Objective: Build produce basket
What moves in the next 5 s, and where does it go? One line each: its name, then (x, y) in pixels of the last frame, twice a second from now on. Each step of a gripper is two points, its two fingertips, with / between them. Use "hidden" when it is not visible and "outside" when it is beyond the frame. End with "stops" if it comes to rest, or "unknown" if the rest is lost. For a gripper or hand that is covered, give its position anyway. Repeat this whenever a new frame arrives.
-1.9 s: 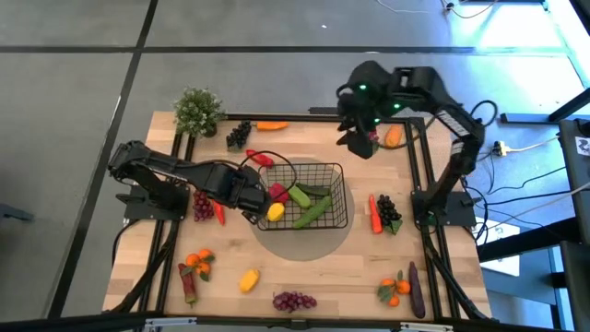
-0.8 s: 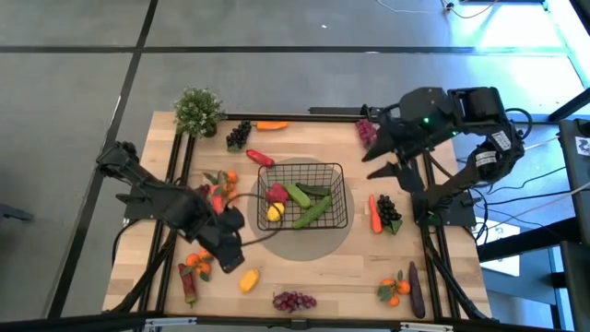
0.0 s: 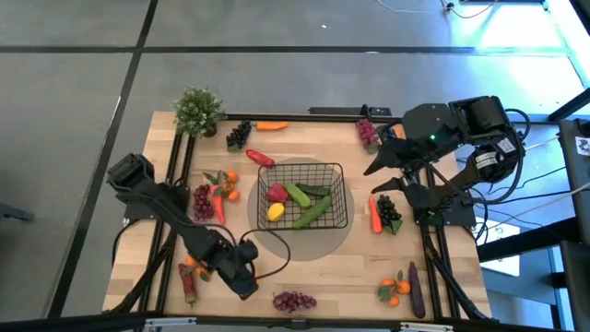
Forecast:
yellow-orange mango: (249, 280) hidden hidden hidden hidden hidden (243, 253) (277, 199) (291, 203) (293, 207) (294, 211)
robot's left gripper: (243, 268)/(253, 284) (247, 273)/(257, 289) (252, 271)/(261, 287) (252, 268)/(261, 284) (248, 270)/(257, 285) (249, 273)/(254, 281) (247, 266)/(252, 274) (282, 201)/(286, 208) (296, 204)/(300, 212) stops
robot's right gripper: (371, 192)/(365, 177) (371, 192)/(365, 177) (371, 192)/(365, 177) (369, 190)/(364, 175) (369, 191)/(363, 175) (369, 191)/(363, 175) (369, 191)/(363, 175) (359, 177)/(356, 161) (351, 180)/(349, 165) stops

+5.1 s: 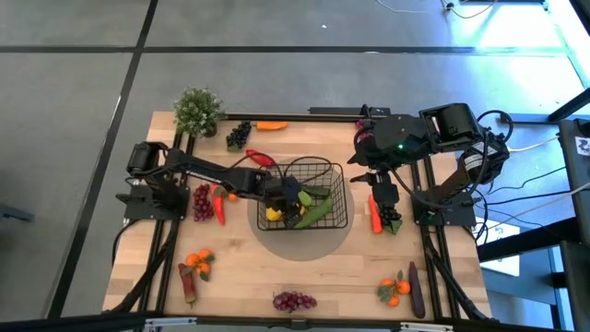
purple eggplant: (416, 291) (416, 291) (416, 291) (416, 291) (416, 291) (416, 291) (416, 291) (416, 291) (416, 291) (408, 291) (404, 275)
robot's left gripper: (295, 203)/(300, 212) (293, 183)/(297, 193) (268, 183)/(272, 194) (265, 187)/(269, 198) (265, 187)/(270, 197) (265, 190)/(269, 202) (266, 190)/(269, 202) (268, 197)/(268, 210) (267, 201)/(268, 215) stops
robot's right gripper: (351, 181)/(349, 165) (356, 180)/(354, 165) (374, 202)/(373, 188) (404, 242)/(406, 230) (415, 271)/(415, 259) (399, 275)/(409, 270) (408, 269)/(420, 266) (407, 272)/(419, 270) (406, 271)/(417, 269) (405, 268)/(405, 267) (398, 261)/(399, 261)

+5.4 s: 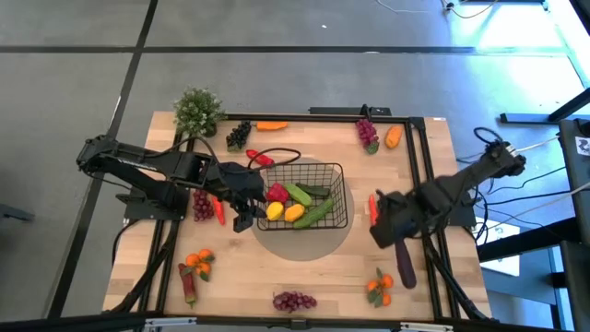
purple eggplant: (403, 261) (364, 222) (339, 203) (330, 199) (330, 203) stops
robot's left gripper: (267, 202)/(267, 216) (267, 202)/(267, 216) (268, 198)/(268, 212) (268, 196)/(269, 209) (267, 195)/(269, 208) (242, 190)/(251, 198) (220, 205)/(232, 209) (214, 205)/(226, 206) (214, 203)/(226, 204) (215, 202)/(220, 202) (212, 201)/(215, 201)
robot's right gripper: (395, 236)/(395, 236) (353, 196)/(353, 195) (325, 175)/(326, 175) (319, 185)/(321, 184) (315, 185)/(319, 182) (306, 184)/(309, 181) (312, 187)/(312, 181) stops

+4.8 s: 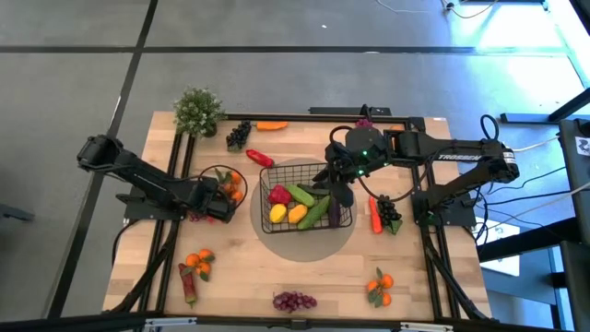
bright red-orange chili pepper: (214, 198) (213, 189) (230, 174) (282, 188) (302, 197) (309, 205) (309, 213) (308, 219) stops
robot's left gripper: (216, 202)/(219, 203) (205, 193)/(209, 194) (231, 179)/(234, 181) (284, 188)/(286, 192) (309, 194)/(310, 198) (311, 213)/(311, 216) (311, 214)/(311, 218) (311, 217)/(310, 223) (311, 212)/(312, 219) (309, 200)/(310, 207) (285, 184)/(290, 190)
robot's right gripper: (313, 187)/(313, 181) (313, 187)/(313, 182) (326, 188)/(326, 182) (328, 184)/(328, 178) (333, 187)/(333, 181) (334, 187)/(333, 181) (334, 187)/(333, 181) (334, 187)/(333, 181) (334, 187)/(333, 181) (339, 185)/(338, 179) (366, 191)/(365, 185)

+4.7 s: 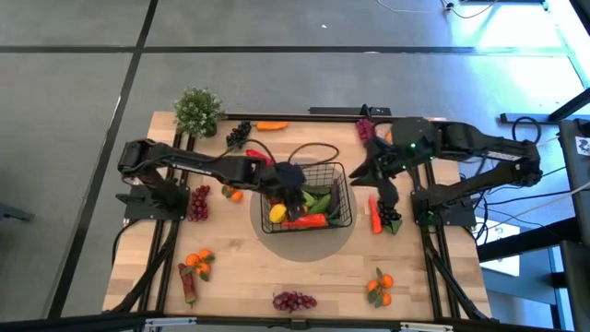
tangerine cluster with leaves: (199, 264) (199, 264) (199, 264) (199, 264) (199, 264) (199, 264) hidden hidden hidden hidden (234, 219)
robot's left gripper: (304, 193)/(307, 200) (267, 183)/(273, 187) (236, 205)/(244, 207) (207, 209)/(215, 210) (203, 232)/(210, 234) (196, 254)/(202, 258) (196, 262)/(203, 266) (196, 265)/(203, 269) (197, 265)/(200, 268) (206, 257)/(206, 257) (231, 224)/(231, 224)
robot's right gripper: (350, 184)/(349, 179) (375, 192)/(374, 186) (383, 193)/(382, 187) (374, 189)/(374, 184) (359, 186)/(360, 181) (354, 186)/(355, 181) (353, 186)/(354, 181) (353, 186)/(354, 181) (353, 185)/(354, 181) (352, 183)/(353, 178) (352, 179)/(353, 174)

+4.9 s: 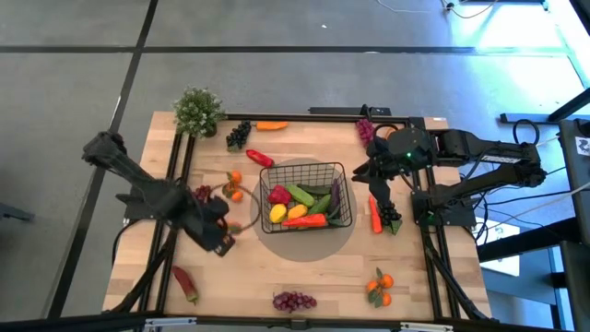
tangerine cluster with leaves: (225, 227) (271, 189) (283, 193) (285, 193) stops
robot's left gripper: (223, 235)/(223, 235) (266, 192)/(266, 192) (282, 193)/(282, 193) (277, 189)/(277, 189) (275, 186)/(277, 191) (263, 172)/(266, 175) (236, 175)/(240, 179) (230, 177)/(234, 180) (230, 170)/(232, 174) (225, 178)/(226, 183) (225, 180)/(226, 184)
robot's right gripper: (352, 179)/(353, 174) (352, 165)/(354, 160) (352, 166)/(354, 160) (352, 166)/(354, 160) (352, 166)/(354, 160) (357, 164)/(358, 159) (357, 167)/(359, 161) (374, 166)/(376, 161) (374, 160)/(376, 156) stops

